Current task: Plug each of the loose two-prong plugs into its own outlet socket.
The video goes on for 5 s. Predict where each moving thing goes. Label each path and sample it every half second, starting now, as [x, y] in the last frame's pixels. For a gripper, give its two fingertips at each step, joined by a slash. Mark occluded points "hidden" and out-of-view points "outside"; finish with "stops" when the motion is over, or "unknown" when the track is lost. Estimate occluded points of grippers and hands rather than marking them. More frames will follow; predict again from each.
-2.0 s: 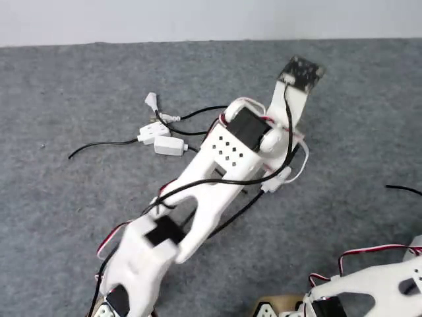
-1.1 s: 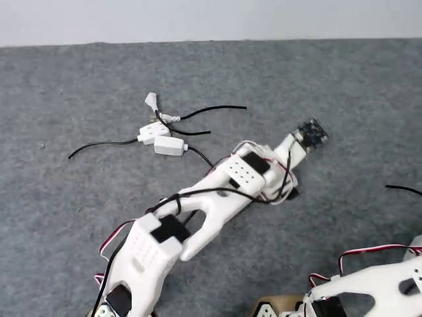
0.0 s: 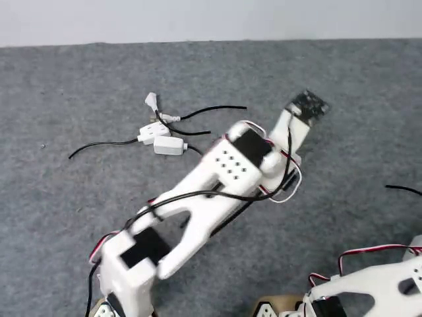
white outlet socket with straight black cord: [260, 194] [179, 186] [153, 212] [149, 217] [149, 217] [149, 217] [147, 216] [140, 214] [127, 212] [118, 212] [113, 211]
joined white plug and socket with black cords: [419, 251] [419, 251] [414, 246] [403, 238] stops
left gripper: [268, 170]/[286, 184] [183, 160]/[201, 165] [149, 188]/[168, 192] [144, 194]/[166, 199] [143, 193]/[164, 199] [146, 193]/[167, 202] [144, 190]/[165, 196] [137, 186]/[157, 189] [124, 185]/[143, 187] [114, 186]/[133, 190] [107, 188]/[127, 194]
right gripper: outside outside outside outside [363, 218]/[386, 228] [345, 222]/[364, 228] [334, 225]/[350, 228] stops

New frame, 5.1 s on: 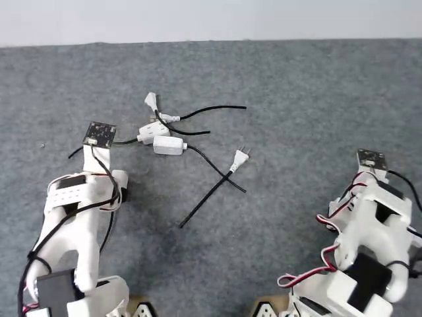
white outlet socket with straight black cord: [112, 211] [105, 210] [98, 209] [87, 207] [85, 205] [82, 203] [80, 202] [80, 202] [92, 205] [95, 206] [97, 207]
left gripper: [106, 189]/[125, 195] [100, 184]/[119, 188] [93, 183]/[112, 188] [85, 182]/[104, 189] [84, 179]/[107, 187] [80, 175]/[109, 182] [78, 173]/[106, 180] [70, 173]/[90, 176] [80, 177]/[98, 179] [90, 182]/[120, 186] [95, 184]/[128, 194]

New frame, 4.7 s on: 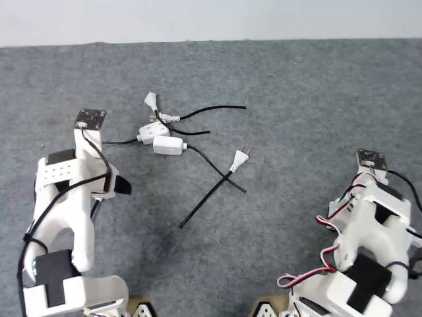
white outlet socket with straight black cord: [95, 206] [98, 207] [116, 211] [136, 218] [157, 225] stops
left gripper: [94, 184]/[129, 190] [96, 184]/[128, 197] [111, 186]/[131, 193] [128, 196]/[149, 202] [145, 207]/[167, 211] [138, 205]/[165, 205] [96, 199]/[121, 186] [98, 200]/[123, 190] [102, 201]/[125, 193] stops
right gripper: [332, 225]/[349, 229] [332, 225]/[349, 229] [332, 225]/[349, 229] [332, 225]/[349, 229] [332, 225]/[349, 229] [311, 207]/[328, 211] [269, 188]/[268, 172] [249, 184]/[239, 166] [243, 177]/[233, 159] [244, 168]/[232, 155] [244, 167]/[235, 156]

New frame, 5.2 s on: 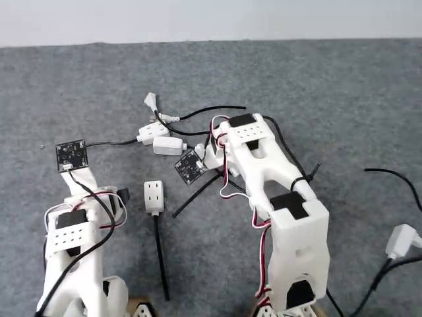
white two-prong plug with straight black cord: [214, 179] [228, 168] [270, 143] [278, 153] [275, 161] [273, 162] [261, 169] [250, 175] [251, 174] stops
left gripper: [105, 202]/[127, 195] [105, 202]/[127, 195] [105, 201]/[127, 194] [105, 201]/[127, 193] [105, 201]/[128, 194] [106, 202]/[129, 195] [107, 203]/[125, 199] [109, 204]/[119, 202] stops
right gripper: [245, 166]/[237, 157] [256, 170]/[254, 159] [279, 166]/[287, 160] [283, 180]/[293, 174] [279, 184]/[290, 177] [278, 185]/[290, 178] [274, 183]/[290, 174] [261, 184]/[278, 174] [247, 192]/[264, 185] [246, 196]/[262, 192] [252, 196]/[263, 192]

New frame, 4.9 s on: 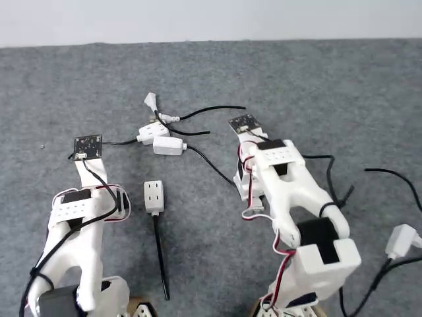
white outlet socket with straight black cord: [157, 225] [157, 225] [157, 225] [157, 225] [157, 225] [157, 225] [157, 225] [157, 225] [160, 232] [163, 239] [177, 234]
white two-prong plug with straight black cord: [252, 174] [254, 168] [182, 158] [174, 168] [166, 179] [159, 178] [154, 170] [149, 162] [148, 173] [148, 184] hidden
left gripper: [109, 202]/[119, 201] [110, 203]/[125, 202] [116, 201]/[131, 205] [119, 214]/[133, 219] [122, 227]/[136, 233] [116, 225]/[130, 229] [105, 213]/[118, 213] [93, 200]/[106, 197] [88, 199]/[101, 196] [83, 198]/[96, 195] [74, 198]/[87, 192]
right gripper: [250, 197]/[261, 193] [256, 192]/[268, 188] [202, 196]/[212, 190] [193, 203]/[203, 196] [184, 209]/[194, 202] [174, 205]/[183, 198] [162, 193]/[172, 187] [150, 182]/[161, 176] [152, 190]/[162, 184] [153, 199]/[164, 192] [164, 199]/[175, 192]

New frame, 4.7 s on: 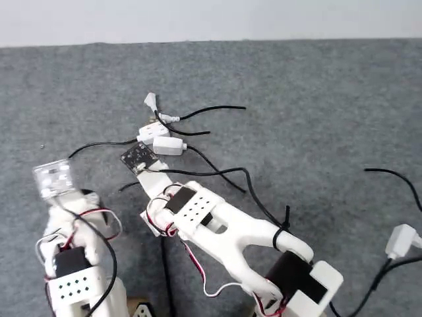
white outlet socket with straight black cord: [164, 242] [186, 229] [208, 217] hidden hidden hidden [380, 240] stops
white two-prong plug with straight black cord: [148, 188] hidden hidden hidden hidden hidden [415, 184] stops
white outlet socket with curved black cord: [134, 138] [134, 138] [134, 138] [134, 138] [134, 138] [134, 138] [134, 138] [134, 138] [133, 136] [131, 131] [130, 128]
left gripper: [80, 198]/[94, 194] [69, 198]/[82, 191] [58, 198]/[71, 188] [74, 201]/[86, 192] [88, 203]/[100, 195] [94, 201]/[105, 195] [93, 199]/[104, 193] [86, 197]/[97, 190] stops
right gripper: [154, 202]/[164, 195] [171, 196]/[182, 190] [189, 190]/[200, 185] [300, 198]/[312, 199] [377, 202]/[389, 208] [311, 195]/[327, 195] [249, 191]/[265, 184] [203, 183]/[215, 170] [178, 166]/[189, 150] [167, 161]/[179, 142] [165, 158]/[176, 140]

